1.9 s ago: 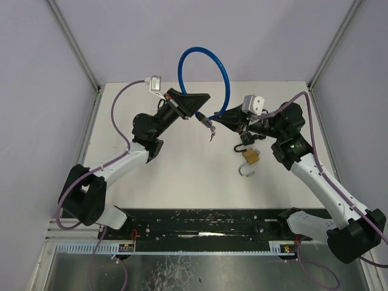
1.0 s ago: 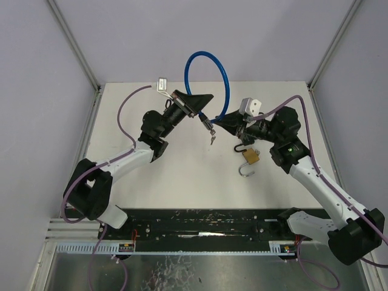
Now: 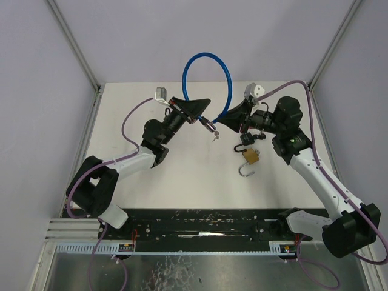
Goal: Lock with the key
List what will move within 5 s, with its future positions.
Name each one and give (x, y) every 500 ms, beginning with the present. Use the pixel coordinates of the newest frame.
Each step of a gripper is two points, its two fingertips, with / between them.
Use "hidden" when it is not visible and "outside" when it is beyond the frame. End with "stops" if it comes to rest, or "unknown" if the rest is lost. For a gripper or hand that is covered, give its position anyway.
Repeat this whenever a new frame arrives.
blue cable lock: (207, 92) (209, 91) (208, 90) (201, 86) (210, 81) (215, 80) (216, 81) (216, 81) (216, 81) (214, 81) (209, 82)
robot's left gripper: (209, 99)/(209, 98) (208, 97)/(208, 97) (206, 96)/(206, 95) (200, 92)/(199, 92) (207, 84)/(206, 84) (212, 85)/(211, 85) (213, 84)/(212, 84) (213, 85)/(212, 85) (212, 85)/(212, 85) (210, 85)/(210, 85) (208, 87)/(207, 87)
robot's right gripper: (218, 117)/(220, 115) (220, 117)/(222, 112) (221, 116)/(224, 109) (225, 126)/(229, 116) (227, 133)/(230, 121) (229, 129)/(231, 121) (222, 132)/(223, 126) (216, 131)/(217, 127) (214, 131)/(215, 127) (214, 129)/(214, 129) (216, 127)/(216, 127)

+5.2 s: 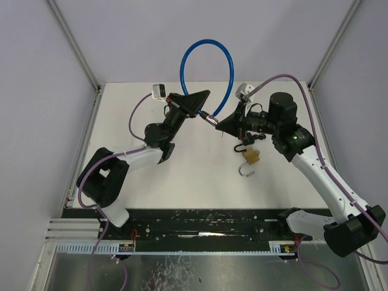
blue cable lock: (207, 82) (201, 84) (201, 86) (204, 89) (207, 90) (207, 90) (207, 89) (200, 90) (184, 97) (156, 115) (138, 129)
cable lock keys: (221, 130) (222, 128) (220, 130) (214, 137) (214, 140) (214, 140) (214, 139) (219, 137) (225, 144) (227, 150) (227, 152)
robot's left gripper: (206, 88)/(205, 88) (204, 95)/(203, 94) (202, 95)/(202, 95) (202, 96)/(202, 96) (205, 95)/(205, 95) (205, 96)/(205, 96) (205, 95)/(205, 95) (196, 95)/(196, 95) (180, 96)/(180, 96) (160, 119)/(160, 118) (137, 131)/(137, 130)
robot's right gripper: (216, 125)/(216, 125) (219, 124)/(219, 124) (218, 128)/(220, 124) (222, 132)/(225, 122) (216, 134)/(217, 130) (213, 136)/(214, 135) (215, 132)/(215, 132) (219, 135)/(219, 135) (224, 141)/(224, 141) (229, 148)/(229, 148) (228, 149)/(228, 149)

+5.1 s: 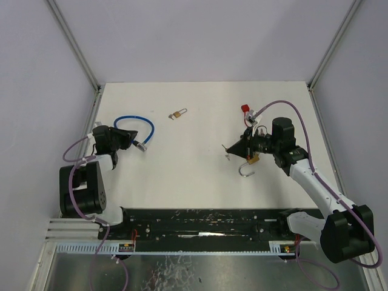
cable lock keys: (227, 152) (226, 152) (226, 152) (223, 151) (210, 148) (186, 149) (161, 151) (157, 151) stops
robot's left gripper: (135, 131)/(136, 130) (131, 135)/(133, 130) (120, 146)/(125, 139) (104, 139)/(115, 122) (113, 128)/(122, 115) (119, 134)/(130, 124) (123, 134)/(133, 124) (157, 133)/(169, 124) (161, 113)/(181, 114) (168, 107)/(183, 112) (165, 109)/(177, 113)
robot's right gripper: (228, 149)/(228, 149) (228, 149)/(228, 149) (227, 150)/(227, 150) (226, 149)/(226, 149) (207, 142)/(207, 142) (166, 142)/(166, 142) (164, 136)/(167, 134) (217, 144)/(220, 135) (243, 143)/(248, 137) (250, 145)/(256, 139) (248, 145)/(253, 141)

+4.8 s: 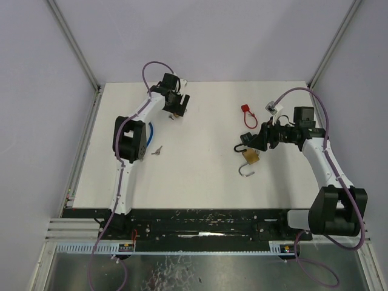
small brass padlock: (180, 113) (180, 113) (180, 113) (182, 117) (185, 123) (185, 137) (187, 149) stops
robot's left gripper: (166, 109)/(179, 113) (168, 112)/(178, 115) (170, 112)/(177, 114) (174, 113)/(179, 115) (178, 118)/(182, 119) (180, 142)/(185, 141) (184, 154)/(189, 154) (181, 142)/(192, 142) (159, 108)/(168, 104) (166, 112)/(172, 108) (168, 120)/(176, 118)

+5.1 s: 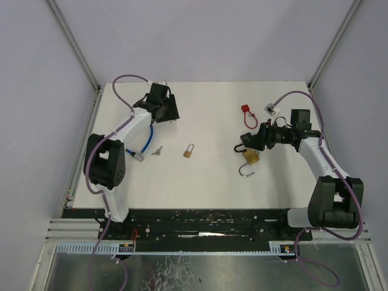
small padlock keys: (175, 119) hidden (175, 119) (175, 119) (175, 119) (175, 119) (175, 119) (177, 119) (179, 121) (182, 129) (211, 140)
robot's left gripper: (167, 118)/(176, 116) (179, 142)/(193, 143) (180, 151)/(192, 154) (170, 110)/(177, 107) (172, 112)/(176, 110) (169, 113)/(173, 112) (170, 116)/(172, 115) (172, 116)/(172, 115) (174, 117)/(174, 117) (178, 124)/(178, 124) (212, 135)/(213, 135)

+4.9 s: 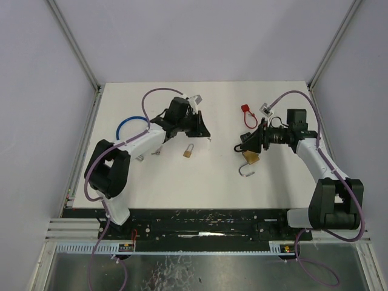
small padlock keys: (209, 139) (223, 146) (229, 146) (230, 145) (231, 145) (231, 145) stops
robot's left gripper: (209, 134)/(209, 134) (226, 142)/(226, 142) (230, 141)/(230, 141) (232, 140)/(232, 140) (232, 140)/(232, 140) (232, 140)/(232, 140) (232, 140)/(232, 140) (232, 141)/(232, 141) (232, 141)/(232, 141) (230, 140)/(232, 141) (217, 136)/(222, 138)
robot's right gripper: (240, 147)/(243, 141) (239, 151)/(239, 140) (235, 154)/(235, 144) (233, 148)/(234, 141) (231, 148)/(232, 143) (231, 147)/(231, 142) (230, 149)/(230, 145) (230, 148)/(230, 145) (230, 148)/(230, 148) (229, 148)/(229, 148) (229, 151)/(229, 151)

